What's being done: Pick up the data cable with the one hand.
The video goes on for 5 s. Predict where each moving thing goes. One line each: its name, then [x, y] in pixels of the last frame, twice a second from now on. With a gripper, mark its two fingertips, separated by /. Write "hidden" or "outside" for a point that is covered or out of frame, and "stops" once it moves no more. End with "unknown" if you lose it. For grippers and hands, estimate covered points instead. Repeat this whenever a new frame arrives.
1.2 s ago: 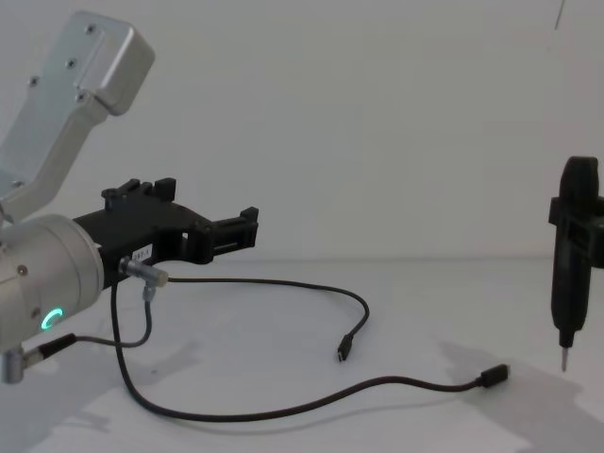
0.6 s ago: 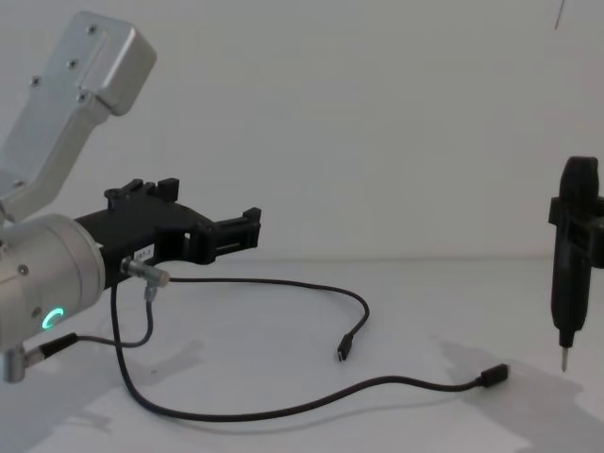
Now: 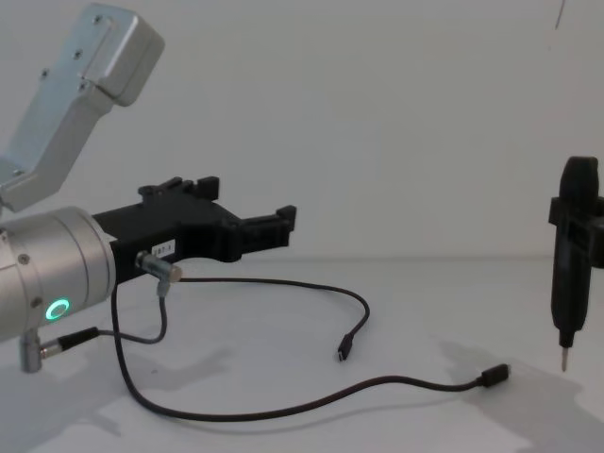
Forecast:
black data cable: [291, 353] [291, 353] [291, 353] [291, 353] [291, 353] [291, 353] [291, 353] [287, 348] [272, 338] [259, 327] [254, 322]
black test pen: [573, 255] [573, 255] [573, 255] [573, 255] [573, 255] [573, 255] [573, 255] [573, 255] [573, 255] [568, 241] [549, 222]
left gripper: [213, 187]/[291, 217] [259, 219]/[329, 250] [300, 273]/[361, 307] [329, 321]/[380, 361] [346, 346]/[392, 393] [366, 367]/[402, 410] [382, 378]/[400, 401] [373, 372]/[379, 381] [344, 349]/[352, 356] [321, 324]/[328, 332] [312, 312]/[318, 319]
right gripper: [555, 211]/[585, 209] [555, 211]/[585, 209] [555, 211]/[585, 209] [555, 211]/[585, 209] [555, 211]/[585, 209] [555, 211]/[585, 209] [555, 211]/[585, 209] [555, 211]/[585, 209] [555, 211]/[585, 209] [551, 198]/[582, 196] [534, 180]/[564, 180]

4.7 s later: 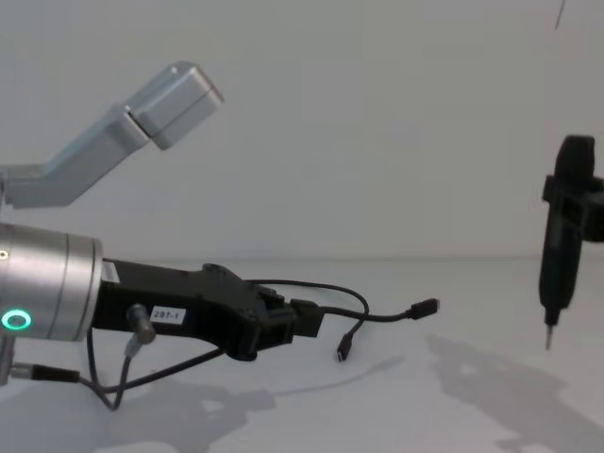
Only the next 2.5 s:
black test pen: [564, 232] [538, 216] [512, 199] [489, 189] [468, 177] [462, 181]
left gripper: [313, 314]/[320, 322] [311, 310]/[317, 318] [308, 306]/[314, 314] stops
right gripper: [548, 189]/[579, 188] [524, 173]/[554, 174] [500, 158]/[529, 161] [479, 147]/[507, 151] [460, 136]/[488, 141] [452, 141]/[480, 145]

